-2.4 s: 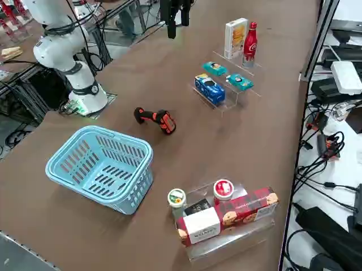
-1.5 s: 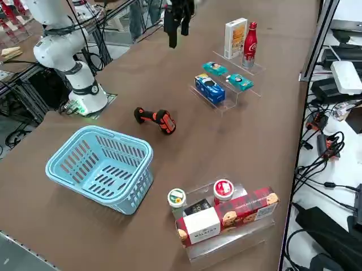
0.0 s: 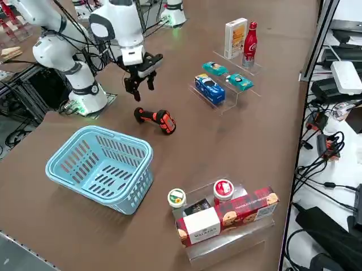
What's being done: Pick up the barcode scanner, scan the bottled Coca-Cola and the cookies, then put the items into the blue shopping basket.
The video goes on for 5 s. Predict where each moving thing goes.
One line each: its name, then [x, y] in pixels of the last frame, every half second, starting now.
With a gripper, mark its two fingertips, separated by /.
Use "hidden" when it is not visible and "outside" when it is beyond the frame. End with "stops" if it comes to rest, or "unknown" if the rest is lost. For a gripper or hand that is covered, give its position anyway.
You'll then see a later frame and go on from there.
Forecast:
orange and black barcode scanner: [157, 119] [157, 119] [157, 119] [157, 119] [157, 119] [156, 119] [162, 106] [173, 80] [185, 70] [198, 66] [211, 61]
gripper: [138, 101]/[152, 90] [137, 117]/[150, 105] [139, 122]/[152, 110] [143, 124]/[155, 112] [146, 125]/[157, 114] [151, 125]/[156, 119] [150, 119]/[155, 113] [163, 92]/[168, 86] [188, 61]/[192, 53] [202, 63]/[206, 54] [205, 61]/[208, 51]

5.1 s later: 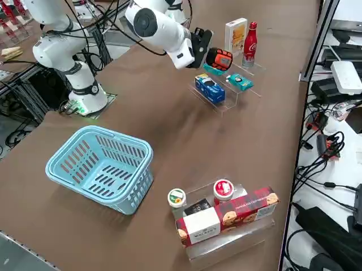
gripper: [204, 60]/[207, 50] [204, 59]/[208, 50] [211, 56]/[214, 46] [208, 59]/[209, 50] [211, 64]/[212, 55] [213, 63]/[215, 54] [214, 62]/[215, 53] [213, 60]/[215, 51] [209, 57]/[210, 48] [205, 57]/[206, 48] [205, 56]/[205, 47]

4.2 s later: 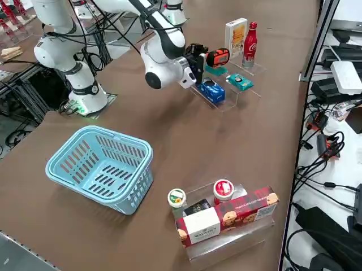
orange and black barcode scanner: [213, 59] [209, 61] [206, 63] [195, 70] [178, 81] [166, 94] [164, 100] [162, 106] [161, 110] [161, 112] [162, 113]
gripper: [206, 58]/[207, 49] [205, 56]/[205, 47] [201, 61]/[202, 52] [187, 74]/[189, 65] [174, 87]/[178, 79] [159, 99]/[164, 93] [154, 108]/[158, 102] [155, 112]/[159, 107] [156, 115]/[160, 110] [154, 118]/[162, 106] [161, 109]/[170, 97]

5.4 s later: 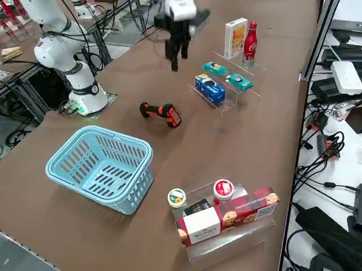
red Coca-Cola bottle: [250, 46] [250, 46] [250, 46] [250, 46] [250, 46] [250, 46] [250, 46] [250, 46] [245, 46] [226, 50] [192, 70]
gripper: [175, 70]/[185, 58] [216, 27]/[221, 16] [252, 30]/[252, 19] [255, 23]/[255, 11] [257, 27]/[257, 15] [256, 31]/[256, 20] [256, 33]/[255, 22] [255, 33]/[254, 27] [255, 33]/[254, 28] [240, 37]/[239, 33] [193, 37]/[194, 31]

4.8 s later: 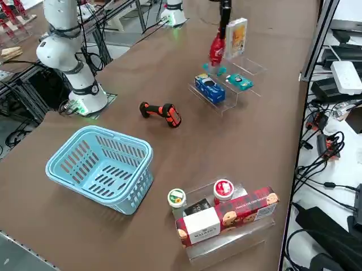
red Coca-Cola bottle: [217, 52] [168, 87] [119, 122] [101, 153] [111, 172] [112, 175] [112, 177] stops
gripper: [221, 37]/[221, 32] [161, 48]/[163, 41] [99, 100]/[102, 91] [90, 149]/[92, 140] [107, 171]/[108, 161] [107, 177]/[109, 158] [116, 162]/[117, 139] [174, 79]/[170, 62] [210, 33]/[206, 20] [229, 17]/[223, 6] [236, 18]/[228, 11]

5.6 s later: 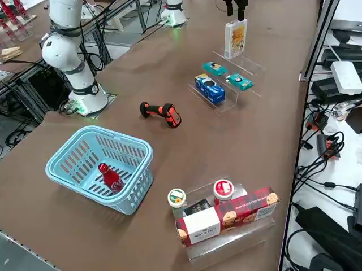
white and yellow cookie box: [236, 38] [236, 38] [236, 38] [234, 38] [223, 37] [189, 31] [150, 71] [111, 110] [96, 137] [107, 152] [117, 166]
gripper: [242, 19]/[231, 14] [243, 23]/[232, 18] [242, 29]/[232, 24] [239, 29]/[235, 27] [233, 25]/[229, 22] [192, 21]/[191, 16] [140, 70]/[142, 62] [97, 109]/[103, 101] [88, 136]/[94, 128] [97, 154]/[103, 145] [99, 162]/[109, 145]

